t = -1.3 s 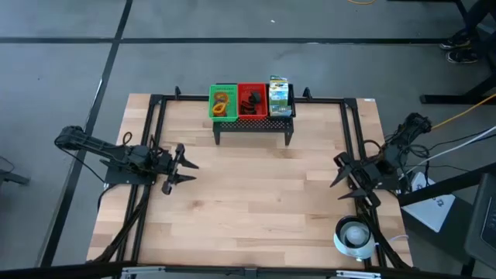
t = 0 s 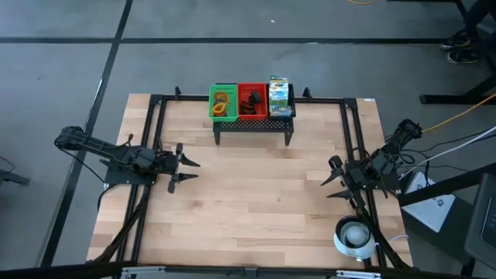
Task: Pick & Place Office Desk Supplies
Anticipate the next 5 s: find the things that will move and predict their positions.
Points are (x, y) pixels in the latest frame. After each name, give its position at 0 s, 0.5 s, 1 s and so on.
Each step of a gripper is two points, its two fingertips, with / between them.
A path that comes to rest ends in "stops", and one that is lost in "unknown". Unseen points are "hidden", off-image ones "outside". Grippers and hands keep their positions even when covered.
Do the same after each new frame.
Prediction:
robot's right gripper: (326, 197)/(321, 186) (324, 193)/(319, 182) (326, 197)/(321, 186) (330, 201)/(323, 191) (332, 205)/(325, 195) (315, 180)/(313, 168) stops

